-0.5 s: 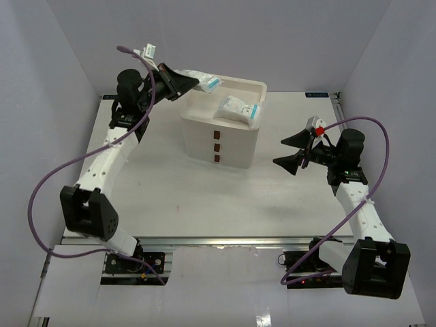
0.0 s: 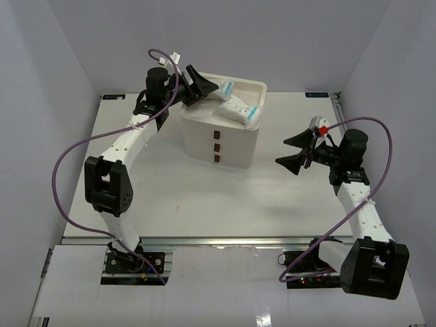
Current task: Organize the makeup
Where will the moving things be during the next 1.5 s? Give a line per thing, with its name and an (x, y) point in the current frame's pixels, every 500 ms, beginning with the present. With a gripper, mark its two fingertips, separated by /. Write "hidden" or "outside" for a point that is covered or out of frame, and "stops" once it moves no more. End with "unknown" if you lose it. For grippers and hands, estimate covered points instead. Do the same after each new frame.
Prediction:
robot's left gripper: (206, 93)/(217, 86) (192, 98)/(206, 98) (168, 153)/(186, 164) (166, 155)/(184, 166)
robot's right gripper: (276, 158)/(284, 141) (282, 157)/(293, 142) (297, 157)/(317, 149) (303, 161)/(325, 158)

